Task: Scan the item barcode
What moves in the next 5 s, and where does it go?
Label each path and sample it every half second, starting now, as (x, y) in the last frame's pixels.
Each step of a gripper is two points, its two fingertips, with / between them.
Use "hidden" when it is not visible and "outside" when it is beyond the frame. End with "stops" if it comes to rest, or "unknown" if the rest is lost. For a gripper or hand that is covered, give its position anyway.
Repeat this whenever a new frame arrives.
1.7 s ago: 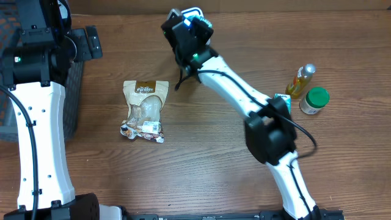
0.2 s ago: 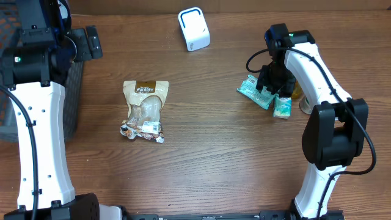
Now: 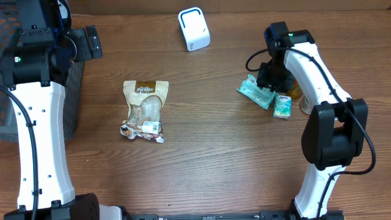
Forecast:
teal flat packet: (257, 92) (257, 95) (257, 99) (258, 104) (260, 107) (260, 107) (260, 107) (260, 107) (260, 107) (262, 106) (278, 101)
small teal tissue pack: (282, 106) (284, 109) (285, 113) (287, 116) (288, 119) (288, 119) (288, 119) (288, 119) (288, 119) (288, 119) (291, 122)
robot's right gripper: (262, 87)/(274, 90) (258, 68)/(267, 68) (262, 97)/(272, 98) (263, 110)/(272, 112) (239, 105)/(240, 105) (234, 104)/(234, 104) (249, 100)/(249, 100) (257, 99)/(258, 99) (246, 101)/(246, 101) (246, 105)/(246, 105) (265, 103)/(267, 103)

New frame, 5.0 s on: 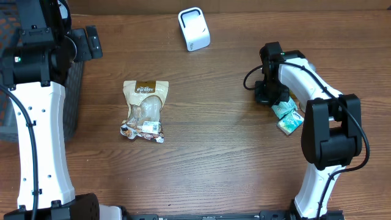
robot's right gripper: (265, 103)/(267, 103) (229, 88)/(240, 88) (204, 94)/(226, 92) (204, 94)/(227, 92) (201, 94)/(228, 91) (183, 92)/(206, 93) (156, 101)/(162, 100) (148, 94)/(148, 94) (148, 94)/(148, 94) (151, 101)/(151, 101) (168, 105)/(168, 105)

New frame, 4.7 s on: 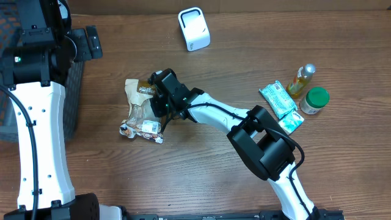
beige and brown snack pouch: (145, 111) (149, 111) (154, 112) (159, 113) (167, 114) (177, 118) (193, 129) (194, 129) (194, 130) (195, 134) (195, 136)
robot's right gripper: (156, 105)/(156, 105) (174, 107)/(174, 107) (167, 97)/(167, 97) (155, 92)/(155, 92) (159, 99)/(159, 99) (183, 101)/(183, 101) (198, 113)/(198, 113) (184, 97)/(188, 97) (183, 96)/(187, 95) (207, 111)/(210, 110) (197, 114)/(198, 113)

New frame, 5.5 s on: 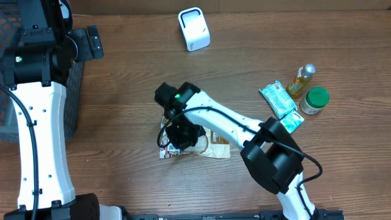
beige and brown snack pouch: (195, 136) (195, 133) (195, 129) stops
robot's right gripper: (182, 149)/(184, 149) (182, 155)/(183, 154) (180, 143)/(181, 142) (182, 129)/(186, 128) (190, 118)/(213, 114) (195, 114)/(217, 110) stops

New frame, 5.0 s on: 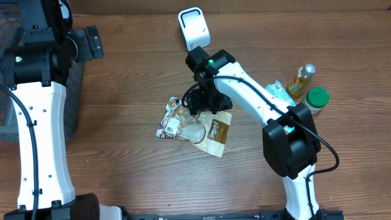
robot's left gripper: (54, 47)/(93, 40) (54, 47)/(93, 40) (54, 47)/(93, 40) (54, 47)/(93, 40) (54, 47)/(93, 40) (54, 47)/(93, 40) (54, 47)/(93, 40) (100, 59)/(121, 56) (173, 88)/(173, 88) (175, 106)/(175, 106) (175, 111)/(175, 111)
robot's right gripper: (194, 114)/(217, 110) (194, 114)/(217, 110) (194, 114)/(217, 110) (194, 114)/(217, 110) (193, 114)/(218, 109) (199, 101)/(226, 99) (211, 95)/(240, 95) (216, 99)/(244, 99) (217, 107)/(240, 110) (214, 121)/(235, 127) (198, 115)/(215, 122)

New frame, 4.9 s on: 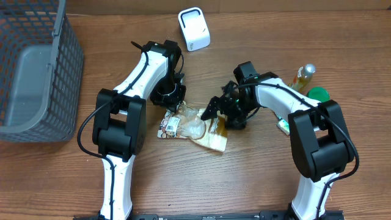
beige and brown snack pouch: (193, 125) (192, 123) (191, 122) (191, 122) (191, 122) (191, 122) (191, 122) (192, 118) (195, 115) (198, 98) (192, 94)
robot's left gripper: (175, 111)/(175, 111) (175, 111)/(175, 111) (167, 97)/(167, 97) (112, 74)/(116, 73) (99, 82)/(126, 69) stops
robot's right gripper: (203, 118)/(221, 126) (195, 115)/(205, 119) (197, 118)/(200, 119) (197, 118)/(200, 119) (197, 118)/(200, 119) (197, 118)/(200, 119) (197, 118)/(200, 119) (197, 115)/(200, 116) (199, 110)/(202, 110) (202, 93)/(205, 93) (188, 90)/(191, 88)

